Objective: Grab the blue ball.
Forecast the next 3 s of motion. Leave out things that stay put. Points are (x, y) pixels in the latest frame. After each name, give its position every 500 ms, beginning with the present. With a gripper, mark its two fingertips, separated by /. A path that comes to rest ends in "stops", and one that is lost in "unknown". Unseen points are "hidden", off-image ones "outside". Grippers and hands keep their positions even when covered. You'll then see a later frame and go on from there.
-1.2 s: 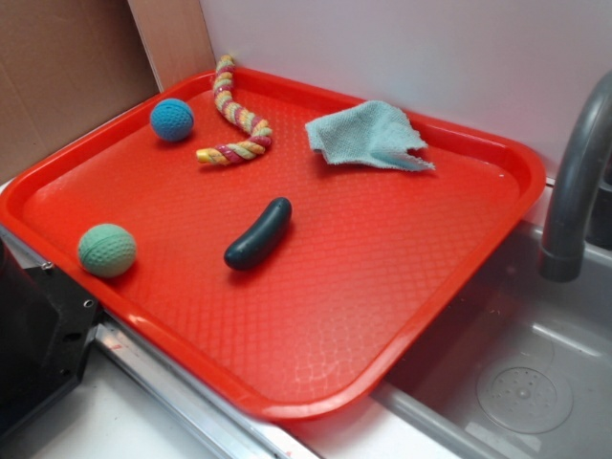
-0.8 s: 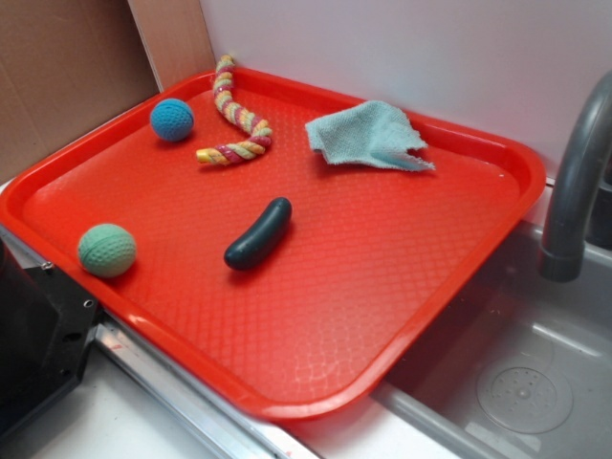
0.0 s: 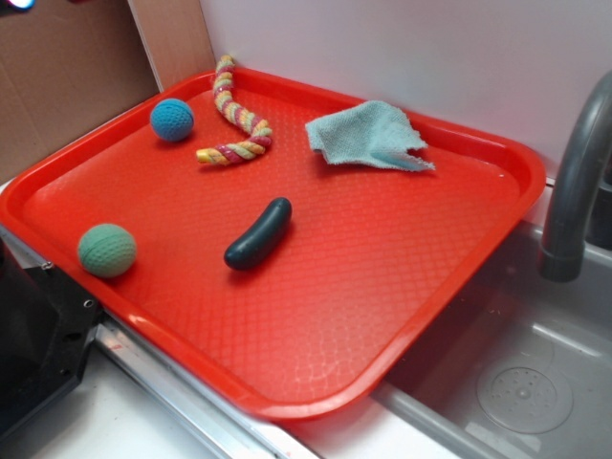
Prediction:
robot's right gripper: (39, 13)/outside (92, 65)/(160, 52) (134, 122)/(196, 117) (146, 132)/(207, 131) (151, 130)/(204, 128) (159, 137)/(193, 137) (168, 115)/(199, 116)

